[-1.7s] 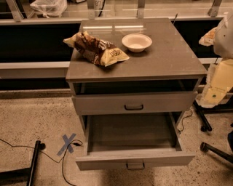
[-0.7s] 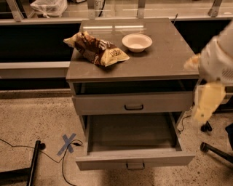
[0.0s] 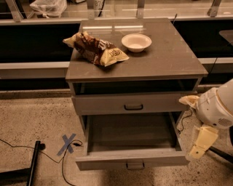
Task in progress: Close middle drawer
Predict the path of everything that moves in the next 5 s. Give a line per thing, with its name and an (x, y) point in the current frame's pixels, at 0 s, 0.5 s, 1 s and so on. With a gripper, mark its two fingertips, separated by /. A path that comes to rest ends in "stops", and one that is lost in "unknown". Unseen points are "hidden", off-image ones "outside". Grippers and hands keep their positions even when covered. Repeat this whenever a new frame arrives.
robot gripper: (180, 100)/(191, 157) (172, 114)/(184, 170) (170, 118)/(182, 174) (159, 135)/(168, 183) (156, 142)/(166, 185) (157, 144)/(169, 185) (159, 150)/(175, 185) (160, 153)/(174, 185) (160, 159)/(173, 185) (160, 163)/(170, 184) (159, 165)/(164, 179)

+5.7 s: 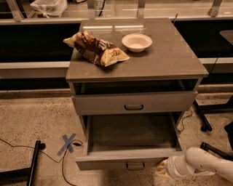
gray drawer with black handle: (133, 141) (133, 136) (132, 131) (132, 125) (131, 120) stops
robot gripper: (157, 167)/(157, 172) (154, 161)/(154, 165) (151, 155)/(151, 158) (151, 149)/(151, 153) (148, 138)/(148, 141) (148, 138)/(148, 141) (149, 136)/(149, 139) (149, 133)/(149, 136) (148, 132)/(148, 134) (146, 130)/(146, 133) (149, 134)/(149, 137)

